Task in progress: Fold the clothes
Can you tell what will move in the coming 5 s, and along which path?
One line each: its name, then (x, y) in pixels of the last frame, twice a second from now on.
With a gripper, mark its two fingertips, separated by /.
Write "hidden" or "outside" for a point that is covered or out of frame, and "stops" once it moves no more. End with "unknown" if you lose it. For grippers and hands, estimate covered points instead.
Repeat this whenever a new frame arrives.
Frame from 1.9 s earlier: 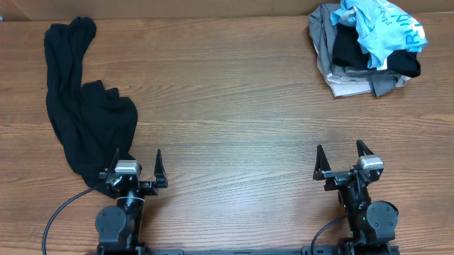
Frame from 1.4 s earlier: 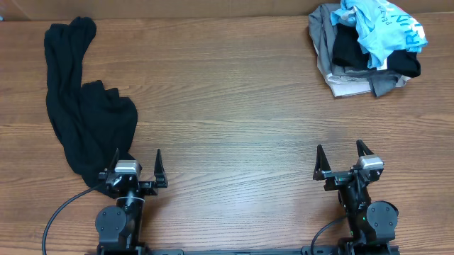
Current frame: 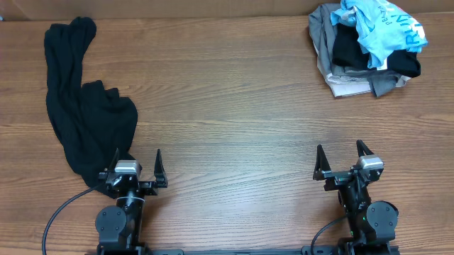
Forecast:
black t-shirt: (87, 110) (87, 110) (87, 110) (87, 110) (87, 110) (87, 110) (87, 110) (87, 110) (87, 110) (96, 101) (145, 77)
robot's left gripper: (119, 150)/(158, 150) (119, 150)/(157, 150) (119, 150)/(158, 150) (119, 150)/(157, 150) (125, 146)/(164, 150) (112, 120)/(155, 124) (131, 105)/(168, 108) (116, 151)/(144, 141) (118, 159)/(134, 152) (134, 148)/(134, 148) (189, 52)/(189, 52)
robot's right gripper: (321, 148)/(359, 143) (321, 148)/(359, 143) (321, 148)/(359, 143) (323, 147)/(362, 142) (312, 152)/(349, 141) (319, 144)/(359, 126) (289, 114)/(317, 100) (278, 117)/(299, 109) (280, 117)/(297, 110) (282, 116)/(296, 110) (282, 113)/(296, 107)

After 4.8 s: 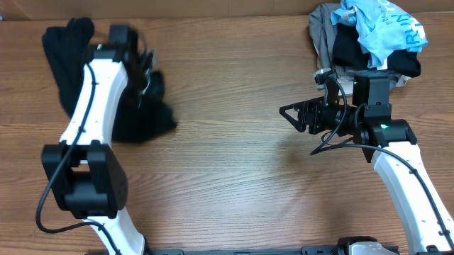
black t-shirt: (106, 89) (204, 58) (212, 67) (215, 66) (216, 65) (216, 62) (241, 55) (205, 106) (222, 119) (226, 123) (238, 121)
robot's left gripper: (162, 92)/(162, 92) (217, 19)/(217, 19) (226, 12)/(226, 12) (230, 10)/(230, 10) (235, 11)/(235, 11) outside outside (91, 39)/(91, 39) (134, 37)/(134, 37) (163, 44)/(164, 44) (182, 43)/(186, 43)
robot's right gripper: (282, 115)/(296, 109) (282, 110)/(296, 103) (262, 111)/(279, 100) (233, 115)/(251, 103) (237, 101)/(259, 90) (266, 92)/(266, 92) (331, 76)/(331, 76) (348, 104)/(348, 104) (306, 86)/(306, 86) (290, 77)/(290, 77) (321, 75)/(321, 75)

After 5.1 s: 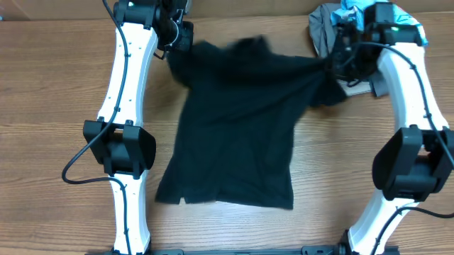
black t-shirt: (240, 120) (255, 128) (255, 128) (255, 128) (255, 127) (254, 123) (250, 110) (248, 115) stops
robot's left gripper: (178, 43)/(190, 44) (169, 22)/(198, 27) (197, 56)/(217, 59) (209, 56)/(212, 56) (203, 62)/(217, 63) (211, 51)/(211, 51) (195, 14)/(195, 14) (151, 37)/(185, 36) (139, 25)/(179, 24) (157, 42)/(202, 47) (167, 116)/(190, 118)
robot's right gripper: (331, 78)/(331, 78) (336, 84)/(336, 84) (336, 84)/(336, 84) (336, 85)/(336, 85) (336, 85)/(336, 85) (336, 85)/(336, 85) (336, 83)/(336, 83) (332, 81)/(340, 82) (322, 80)/(350, 86) (360, 100)/(405, 105) (342, 103)/(381, 109)

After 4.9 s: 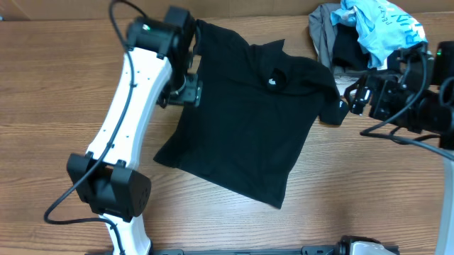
black t-shirt: (248, 115) (248, 115) (248, 114) (242, 112) (221, 110) (201, 107) (201, 107) (201, 107) (201, 106) stops
robot's left gripper: (164, 104)/(192, 106) (177, 151)/(190, 151) (176, 158)/(184, 158) (156, 141)/(156, 141) (95, 97)/(100, 95) (91, 99)/(122, 86) (106, 94)/(137, 81) (107, 94)/(138, 81) (111, 93)/(143, 81) (107, 92)/(139, 80) (93, 94)/(130, 81)
robot's right gripper: (346, 103)/(387, 110) (338, 104)/(373, 110) (338, 103)/(373, 110) (338, 101)/(371, 107) (325, 101)/(353, 109) (300, 86)/(327, 87) (246, 85)/(270, 75) (250, 88)/(266, 85) (269, 85)/(269, 85) (303, 66)/(323, 71) (305, 66)/(337, 73)

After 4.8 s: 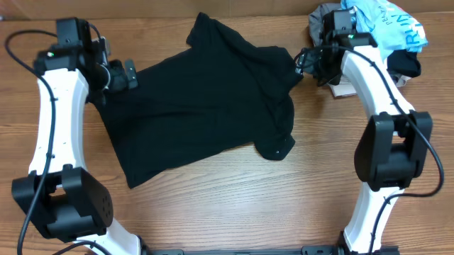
robot's left gripper: (102, 92)/(136, 80) (85, 111)/(124, 98) (121, 162)/(154, 149) (135, 185)/(159, 172) (135, 181)/(136, 181) (112, 163)/(112, 163) (92, 148)/(92, 148) (93, 149)/(93, 149) (98, 155)/(99, 155) (109, 168)/(109, 168) (105, 158)/(105, 158)
robot's right gripper: (300, 72)/(324, 77) (325, 73)/(363, 80) (311, 112)/(348, 119) (287, 132)/(320, 136) (281, 133)/(315, 137) (280, 131)/(311, 135) (267, 159)/(285, 159) (257, 160)/(273, 160) (271, 162)/(271, 162) (310, 153)/(310, 153) (307, 138)/(307, 138)

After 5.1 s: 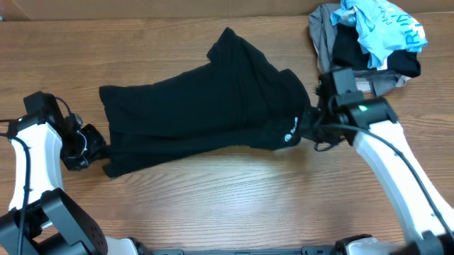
black t-shirt: (208, 107) (208, 107) (208, 108) (209, 108) (209, 108) (209, 108) (209, 110) (210, 116) (209, 120) stops
robot's left gripper: (102, 153)/(102, 153) (104, 127)/(104, 126) (94, 139)/(116, 125) (88, 74)/(114, 64) (101, 89)/(124, 81) (118, 97)/(124, 95) (117, 98)/(117, 98) stops
robot's right gripper: (303, 132)/(303, 132) (285, 113)/(285, 113) (274, 102)/(299, 105) (273, 42)/(305, 35) (255, 41)/(281, 33) (247, 56)/(271, 49) (276, 87)/(291, 87) (293, 120)/(295, 121) (275, 94)/(303, 95) (250, 61)/(273, 57) (239, 67)/(257, 62)

